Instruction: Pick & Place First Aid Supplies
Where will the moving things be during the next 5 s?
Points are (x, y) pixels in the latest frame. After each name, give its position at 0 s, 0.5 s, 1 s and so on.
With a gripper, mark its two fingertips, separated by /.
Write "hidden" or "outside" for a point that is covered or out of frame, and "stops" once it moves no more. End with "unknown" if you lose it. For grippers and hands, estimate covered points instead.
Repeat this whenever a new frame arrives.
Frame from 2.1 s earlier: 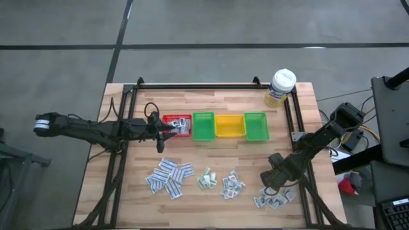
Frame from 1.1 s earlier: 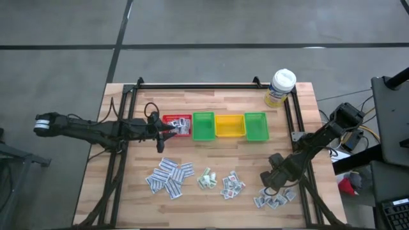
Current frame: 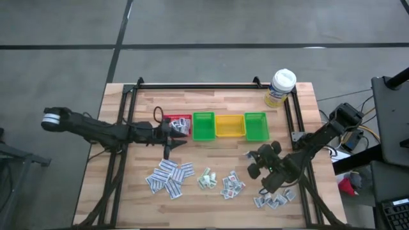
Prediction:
small white wipe packet: (248, 154) (234, 152) (228, 144) (220, 142) (218, 141) (217, 141) (216, 141) (215, 141) (214, 139) stops
robot's left gripper: (187, 136)/(188, 142) (197, 142)/(197, 147) (208, 143)/(208, 148) (215, 142)/(214, 148) (214, 140)/(215, 146) (214, 140)/(215, 146) (214, 140)/(215, 145) (215, 138)/(215, 143) (214, 135)/(215, 141) (214, 139)/(214, 139) (214, 139)/(214, 139)
robot's right gripper: (251, 152)/(251, 152) (236, 148)/(236, 148) (232, 140)/(232, 140) (223, 139)/(223, 139) (222, 139)/(222, 139) (219, 141)/(219, 141) (220, 139)/(220, 139) (220, 139)/(220, 139) stops

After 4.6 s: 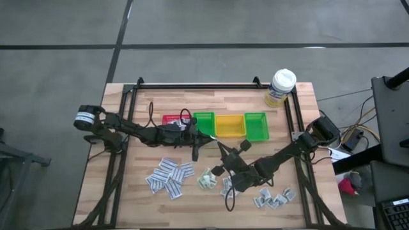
small white wipe packet: (213, 138) (212, 138) (203, 134) (187, 128) (179, 128) (174, 130) stops
robot's left gripper: (214, 139)/(214, 139) (214, 139)/(214, 139) (206, 133)/(206, 133) (182, 122)/(182, 122) (177, 121)/(177, 121) (175, 125)/(175, 125) (173, 123)/(174, 124) (172, 115)/(176, 117) (178, 118)/(179, 124) (177, 129)/(177, 135) (174, 130)/(174, 136)
robot's right gripper: (218, 142)/(218, 142) (218, 142)/(218, 142) (219, 144)/(219, 144) (230, 142)/(230, 142) (240, 153)/(240, 153) (245, 152)/(245, 152) (245, 153)/(245, 153) (246, 155)/(246, 155) (258, 174)/(258, 174) (277, 183)/(277, 183) (270, 187)/(270, 187)

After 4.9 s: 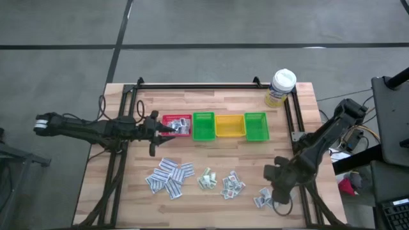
robot's right gripper: (272, 186)/(272, 186) (270, 188)/(270, 188) (267, 190)/(267, 188) (266, 191)/(265, 186) (265, 186)/(265, 181) (266, 177)/(266, 174) (268, 184)/(270, 180) (268, 181)/(270, 178) (268, 179)/(270, 177) (272, 178)/(274, 176) (272, 177)/(272, 177)

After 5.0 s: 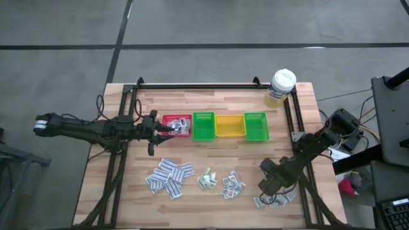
small white wipe packet: hidden hidden (248, 163) (235, 147) (229, 134) (226, 131) (217, 133) (211, 136) (205, 149) (203, 153) (203, 153)
robot's left gripper: (174, 130)/(174, 135) (174, 130)/(174, 135) (181, 133)/(181, 139) (189, 137)/(189, 143) (195, 137)/(195, 142) (205, 134)/(205, 141) (209, 131)/(210, 138) (209, 130)/(210, 136) (209, 132)/(210, 138) (202, 148)/(202, 153) (200, 152)/(200, 158)
robot's right gripper: (272, 177)/(272, 177) (266, 171)/(266, 171) (250, 162)/(250, 162) (237, 144)/(237, 144) (233, 132)/(233, 132) (230, 129)/(230, 129) (221, 131)/(221, 131) (214, 134)/(214, 134) (218, 133)/(218, 133) (230, 133)/(230, 133) (240, 140)/(240, 140)

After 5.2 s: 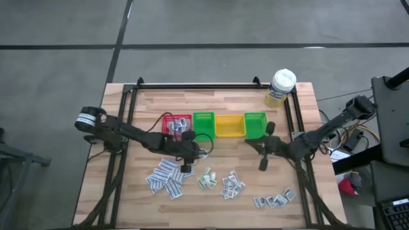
small white wipe packet: (203, 153) hidden hidden hidden hidden hidden hidden hidden hidden (182, 129) (182, 129)
robot's left gripper: (201, 152)/(201, 158) (201, 154)/(200, 160) (201, 152)/(200, 157) (203, 150)/(201, 155) (201, 152)/(200, 157) (201, 154)/(201, 157) (202, 155)/(202, 155) (192, 135)/(193, 135) (182, 120)/(183, 120) (178, 123)/(178, 123) (178, 126)/(178, 126)

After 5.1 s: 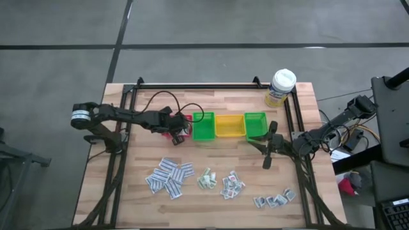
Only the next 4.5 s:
robot's left gripper: (178, 126)/(178, 126) (177, 123)/(179, 127) (174, 120)/(177, 126) (176, 129)/(177, 135) (170, 133)/(171, 140) (169, 134)/(169, 140) stops
robot's right gripper: (248, 142)/(248, 139) (248, 142)/(248, 138) (248, 142)/(249, 138) (248, 154)/(248, 151) (255, 172)/(254, 169) (259, 181)/(258, 178) (268, 198)/(268, 196) (274, 203)/(275, 201) (274, 204)/(276, 198) (272, 201)/(274, 195)

